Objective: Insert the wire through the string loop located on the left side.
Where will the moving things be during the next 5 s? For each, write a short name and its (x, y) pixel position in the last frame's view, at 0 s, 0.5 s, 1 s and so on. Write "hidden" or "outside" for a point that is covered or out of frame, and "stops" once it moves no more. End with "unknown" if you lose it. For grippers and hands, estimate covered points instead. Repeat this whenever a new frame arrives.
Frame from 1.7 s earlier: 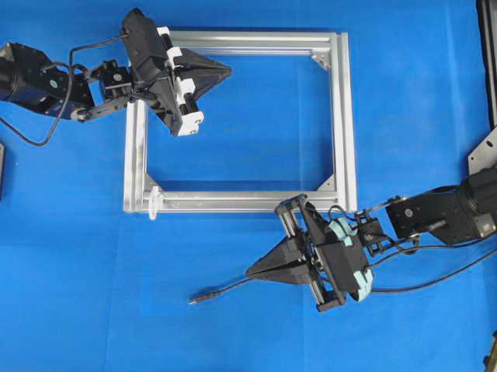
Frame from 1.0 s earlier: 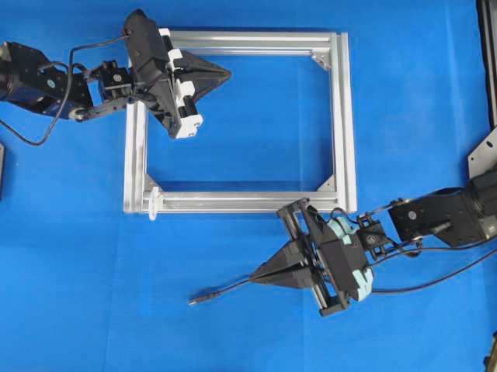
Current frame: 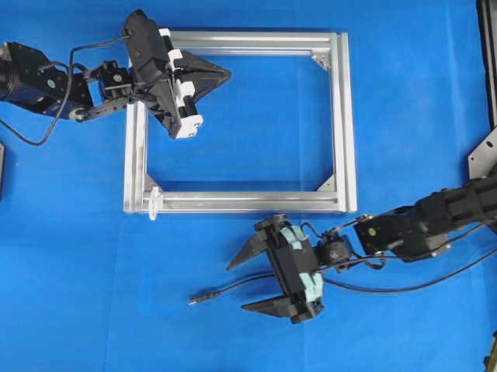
black wire with plug: (343, 286) (343, 286) (343, 287) (343, 288) (342, 287) (342, 287) (342, 287) (342, 266) (341, 244) (337, 236) (327, 236)
robot's right gripper: (245, 289) (239, 289) (240, 289) (241, 292) (242, 290) (243, 290) (243, 290) (243, 265) (243, 206) (235, 205) (212, 207)

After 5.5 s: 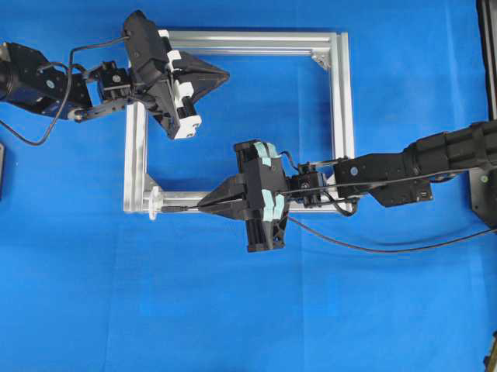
black wire with plug: (325, 236) (325, 236) (325, 236) (324, 237) (323, 237) (314, 236) (309, 238) (305, 240) stops
robot's left gripper: (218, 80) (218, 80) (218, 80) (218, 80) (218, 80) (217, 80) (216, 80) (184, 87) (112, 94) (112, 140) (103, 193)
robot's right gripper: (209, 208) (209, 208) (209, 207) (209, 208) (206, 209) (185, 208) (167, 209) (168, 209) (168, 208) stops

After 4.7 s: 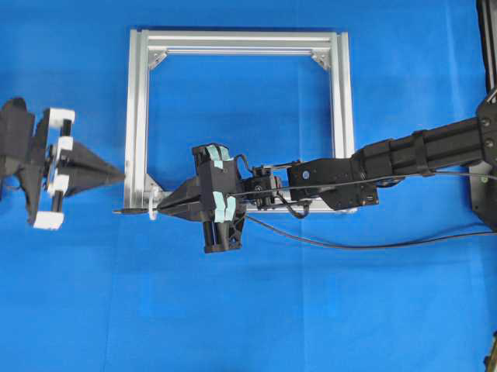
black wire with plug: (304, 239) (304, 238) (304, 238) (304, 238) (304, 238) (304, 238) (304, 238) (302, 239) (298, 241) (284, 235) (272, 233)
robot's left gripper: (106, 178) (104, 194) (105, 198) (115, 206) (122, 209) (123, 209) (126, 208) (126, 208) (124, 208) (84, 206) (49, 200)
robot's right gripper: (167, 206) (167, 204) (167, 204) (167, 203) (167, 203) (167, 204) (167, 203) (167, 204) (172, 203) (187, 206) (191, 210)

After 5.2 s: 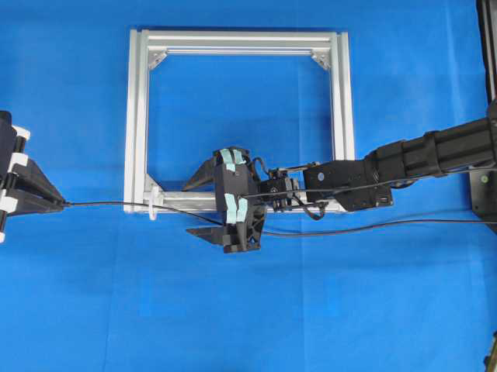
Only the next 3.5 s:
black wire with plug: (267, 233) (268, 234) (273, 234) (278, 234) stops
robot's left gripper: (48, 200) (47, 200) (46, 200) (42, 196) (37, 182) stops
robot's right gripper: (191, 210) (191, 210) (187, 208) (183, 197) (188, 186) stops

